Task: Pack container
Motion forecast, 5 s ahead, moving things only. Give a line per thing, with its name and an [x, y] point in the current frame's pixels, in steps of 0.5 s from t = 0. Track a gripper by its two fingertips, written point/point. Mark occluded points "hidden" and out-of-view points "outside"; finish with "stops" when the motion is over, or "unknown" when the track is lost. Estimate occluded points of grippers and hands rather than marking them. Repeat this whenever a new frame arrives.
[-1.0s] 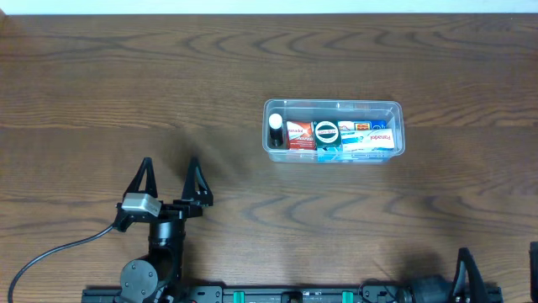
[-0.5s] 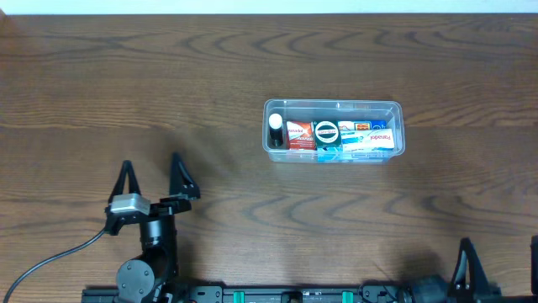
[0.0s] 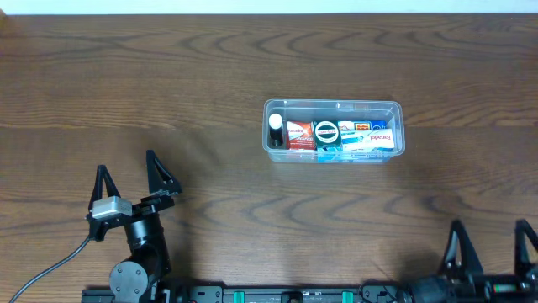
robot's left gripper: [103, 165]/[149, 152] [106, 163]/[152, 152] [107, 163]/[153, 152] [110, 163]/[156, 152] [112, 163]/[157, 152] [122, 168]/[161, 155] [152, 170]/[193, 167] [160, 171]/[201, 171] [160, 174]/[200, 173] [162, 168]/[204, 171] [180, 169]/[220, 181]
robot's right gripper: [458, 222]/[516, 223] [412, 172]/[457, 169] [384, 166]/[424, 159] [373, 171]/[412, 166] [376, 172]/[416, 171] [376, 172]/[416, 171] [376, 172]/[416, 171] [376, 172]/[416, 171] [380, 170]/[421, 171] [381, 174]/[428, 167] [379, 176]/[425, 169]

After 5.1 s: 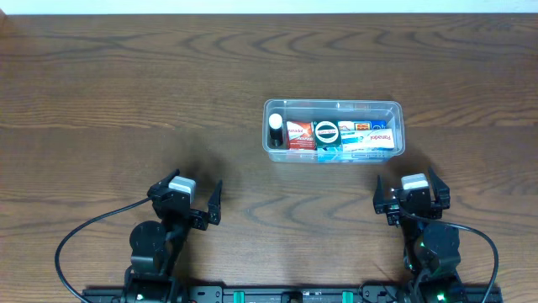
robot's right gripper: [379, 175]/[425, 168] [388, 163]/[438, 160] [388, 165]/[436, 161] [382, 176]/[428, 170] [382, 176]/[428, 170] [382, 176]/[428, 170] [385, 173]/[432, 168] [389, 171]/[438, 168] stops

